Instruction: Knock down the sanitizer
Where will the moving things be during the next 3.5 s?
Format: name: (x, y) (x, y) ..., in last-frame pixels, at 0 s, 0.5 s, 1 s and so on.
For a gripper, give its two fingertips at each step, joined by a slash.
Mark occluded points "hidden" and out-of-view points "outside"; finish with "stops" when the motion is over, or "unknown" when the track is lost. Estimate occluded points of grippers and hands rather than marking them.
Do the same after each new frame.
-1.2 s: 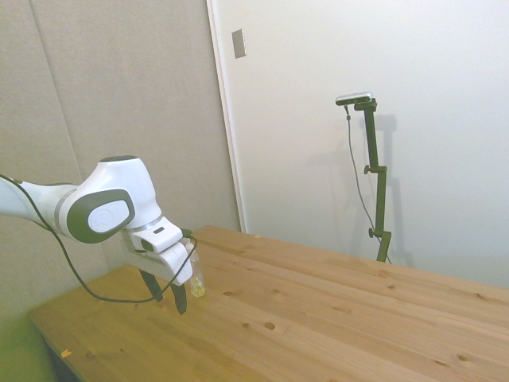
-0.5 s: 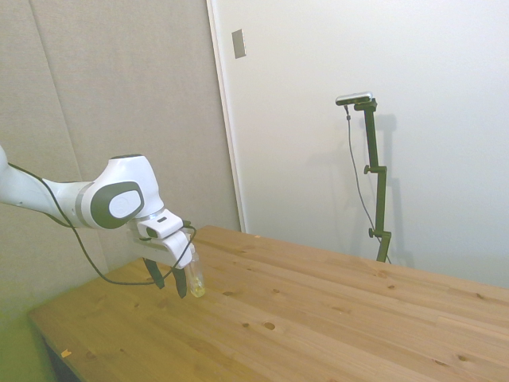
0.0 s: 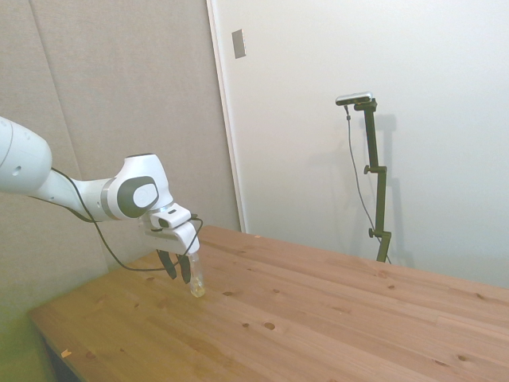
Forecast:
clear sanitizer pump bottle: (195, 273) (195, 273) (206, 270) (216, 269) stops
gripper: (189, 279)/(174, 275) (189, 274)/(181, 272) (208, 267)/(207, 267) (211, 262)/(211, 262) (186, 271)/(186, 271) (169, 292)/(169, 292) (163, 297)/(163, 297) (166, 295)/(161, 294)

